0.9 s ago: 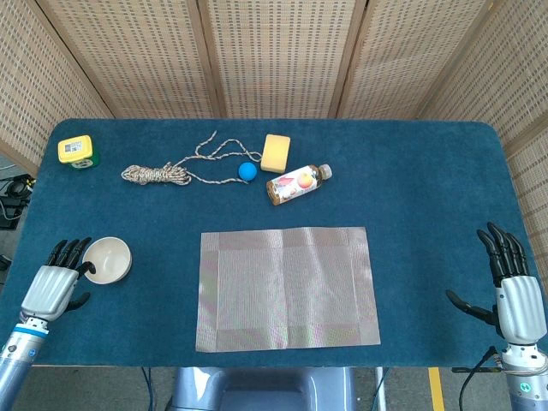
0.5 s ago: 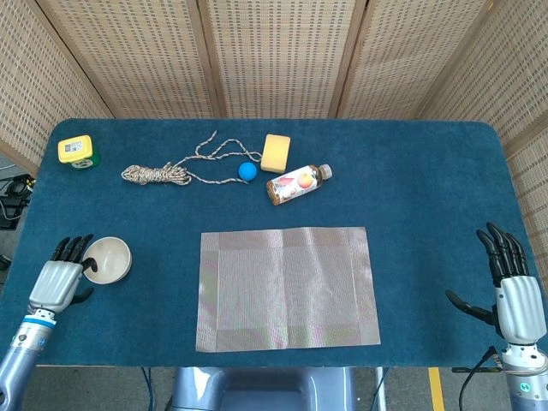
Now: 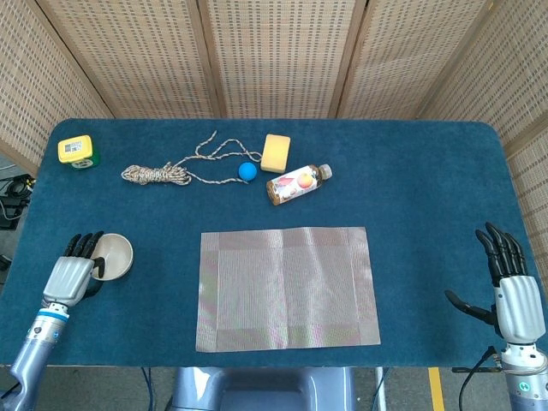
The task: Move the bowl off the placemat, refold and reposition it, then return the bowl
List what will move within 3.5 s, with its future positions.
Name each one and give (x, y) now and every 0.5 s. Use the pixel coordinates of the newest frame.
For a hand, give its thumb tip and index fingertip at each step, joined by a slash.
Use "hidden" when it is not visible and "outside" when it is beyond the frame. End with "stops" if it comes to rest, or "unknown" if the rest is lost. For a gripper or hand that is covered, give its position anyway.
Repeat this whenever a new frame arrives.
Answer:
cream bowl: (110, 257) (116, 256) (161, 251) (239, 259) (280, 271) (285, 276) stops
left robot hand: (102, 281)/(101, 276) (109, 280)/(108, 274) (149, 274)/(150, 268) (226, 276)/(228, 270) (266, 284)/(270, 278) (269, 289)/(278, 276) (240, 288)/(265, 251) (185, 270)/(198, 219)
right robot hand: (445, 292)/(477, 231) (446, 292)/(478, 231) (451, 290)/(485, 229) (461, 286)/(500, 225) (469, 282)/(512, 222) (470, 282)/(513, 221) (468, 284)/(508, 222) (462, 287)/(495, 225)

